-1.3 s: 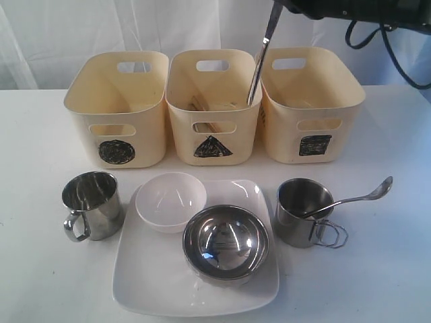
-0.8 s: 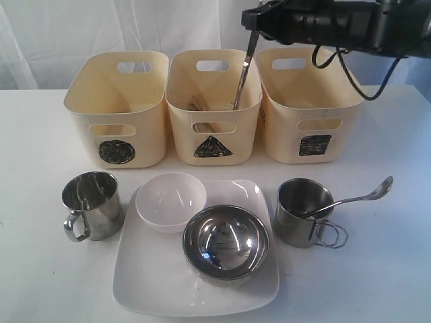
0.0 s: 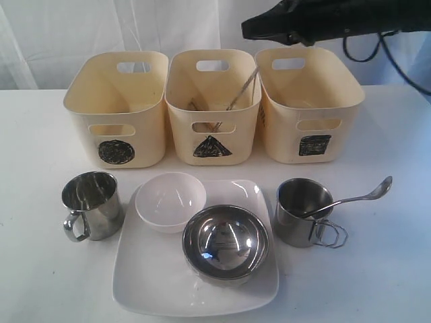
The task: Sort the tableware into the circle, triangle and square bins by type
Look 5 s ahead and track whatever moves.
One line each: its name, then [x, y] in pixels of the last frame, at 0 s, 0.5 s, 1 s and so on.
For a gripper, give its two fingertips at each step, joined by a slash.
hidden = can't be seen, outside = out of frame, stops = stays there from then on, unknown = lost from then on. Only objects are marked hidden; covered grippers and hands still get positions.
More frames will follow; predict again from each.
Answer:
long steel spoon: [345, 201] [345, 201] [345, 201] [345, 201] [345, 201] [345, 201] [345, 201] [345, 201] [343, 197] [339, 181] [336, 140]
steel mug with wire handle: [306, 214] [306, 214] [306, 214] [306, 214] [306, 214] [306, 214] [306, 214] [306, 214] [305, 213] [300, 208] [296, 199]
right gripper: [244, 34]/[242, 26] [290, 99]/[289, 89] [336, 164]/[335, 153] [378, 210]/[377, 197] [378, 184]/[380, 166] [369, 183]/[369, 158] [365, 184]/[359, 159] [368, 185]/[355, 159] [372, 179]/[356, 153] [371, 161]/[356, 136] [376, 117]/[364, 91]

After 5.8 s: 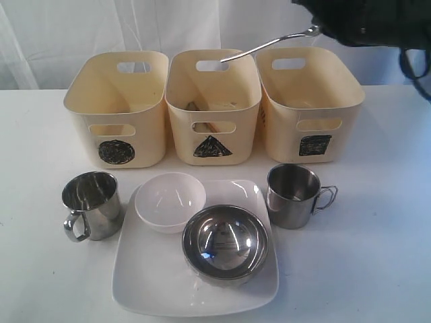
long steel spoon: [275, 42] [229, 121] stops
steel mug with wire handle: [296, 196] [296, 196] [296, 196] [296, 196] [296, 196] [296, 196] [296, 196] [296, 196] [292, 182] [287, 161] [251, 111]
right gripper: [315, 24]/[294, 0] [240, 47]/[227, 28] [255, 36]/[239, 24] [337, 162]/[327, 152] [334, 161]/[326, 151] [306, 181]/[298, 174] [307, 171]/[298, 164] [306, 181]/[295, 168] [305, 182]/[295, 161] [302, 167]/[290, 141] [274, 117]/[259, 96]

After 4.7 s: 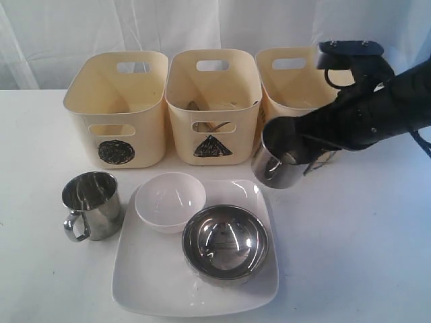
steel mug with wire handle: [286, 153] [227, 83] [186, 55] [155, 55] [134, 61] [133, 79] [135, 95] [133, 99] [131, 103] stops
right gripper: [301, 160]/[288, 133] [256, 88]/[240, 71] [217, 62]/[201, 47] [181, 67]/[166, 48] [158, 74]/[142, 54] [152, 75]/[135, 58] [166, 90]/[150, 74] [209, 143]/[196, 130] [253, 196]/[242, 185] [267, 224]/[258, 214] [259, 214]/[250, 192]

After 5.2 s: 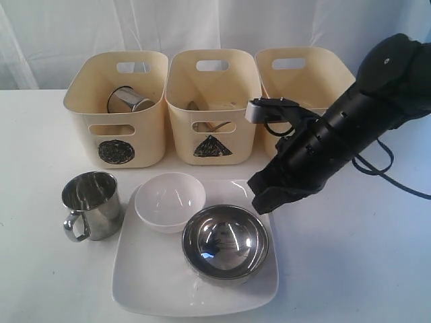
right gripper: [259, 212]/[249, 183] [333, 265]/[294, 204] [378, 282]/[340, 203] [419, 304]/[412, 215] outside outside outside outside outside outside outside
left gripper: outside outside outside outside outside outside outside outside outside [29, 190]/[35, 177] [62, 210]/[69, 192]

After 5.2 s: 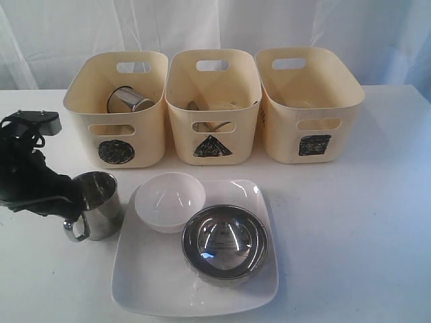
steel mug with solid handle: [92, 206] [96, 205] [96, 205] [94, 184] [80, 83] [98, 52] [121, 65] hidden hidden hidden hidden
left gripper: [75, 218]/[82, 197] [94, 233]/[103, 209] [88, 234]/[102, 211] [80, 212]/[90, 192] [81, 125]/[86, 111] [99, 87]/[108, 77] [113, 99]/[129, 92] [111, 128]/[130, 125] [110, 158]/[132, 157] [132, 179]/[156, 179] [139, 196]/[158, 196]

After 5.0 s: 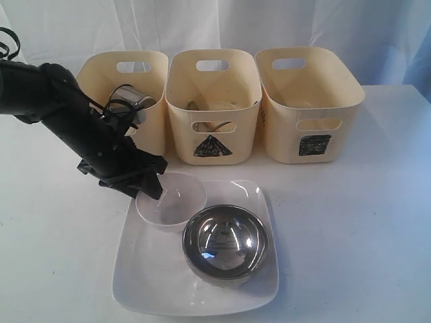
white bowl: [171, 201] [170, 203] [154, 159] [131, 98] [114, 56] [113, 89] [111, 100] [111, 100] hidden hidden hidden
steel bowl: [226, 245] [227, 246] [229, 248] [229, 248] [229, 248] [229, 248] [229, 248] [229, 248] [229, 248] [229, 248] [226, 258]
left gripper: [139, 196]/[158, 196] [141, 201]/[152, 203] [127, 159]/[139, 157] [107, 99]/[122, 93] [92, 57]/[108, 46] [96, 78]/[109, 65] [119, 107]/[130, 95] [148, 157]/[171, 157] [174, 188]/[199, 193] [185, 211]/[208, 218] [193, 246]/[203, 246]

